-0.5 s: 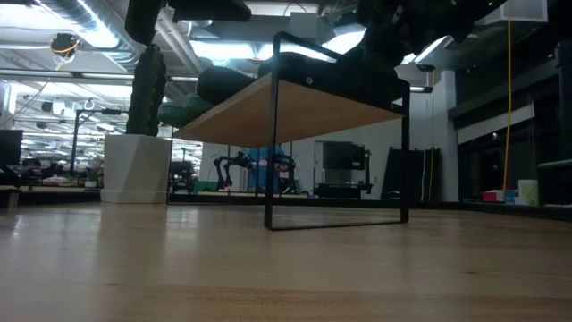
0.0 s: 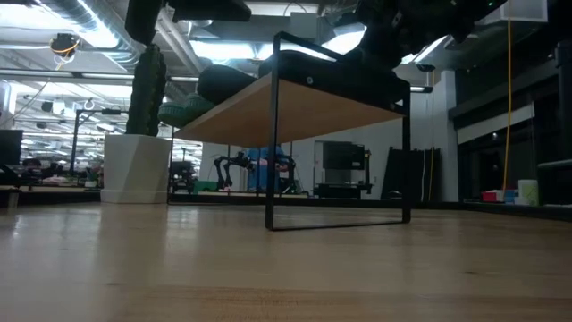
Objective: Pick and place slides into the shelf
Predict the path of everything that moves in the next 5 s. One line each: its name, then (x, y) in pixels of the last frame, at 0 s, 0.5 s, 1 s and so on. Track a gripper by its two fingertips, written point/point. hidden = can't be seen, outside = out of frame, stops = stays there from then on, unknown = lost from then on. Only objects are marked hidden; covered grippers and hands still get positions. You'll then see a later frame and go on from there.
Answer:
robot's left gripper: (250, 16)/(250, 16) (252, 13)/(252, 13) (253, 15)/(253, 15) (243, 6)/(243, 6) (224, 37)/(224, 37) (181, 44)/(181, 44) (171, 79)/(171, 79) (166, 70)/(166, 70) stops
robot's right gripper: (333, 76)/(333, 76) (331, 75)/(331, 76) (343, 32)/(342, 33) (383, 22)/(382, 22) (430, 11)/(429, 12) outside (481, 13)/(480, 13) (481, 50)/(480, 51) (468, 76)/(467, 76) (468, 82)/(467, 82) (468, 81)/(467, 81)

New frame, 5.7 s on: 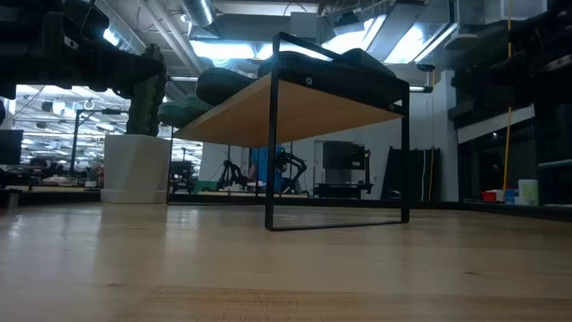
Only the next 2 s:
robot's right gripper: (452, 83)/(451, 83) (439, 88)/(439, 88) (439, 78)/(439, 78) stops

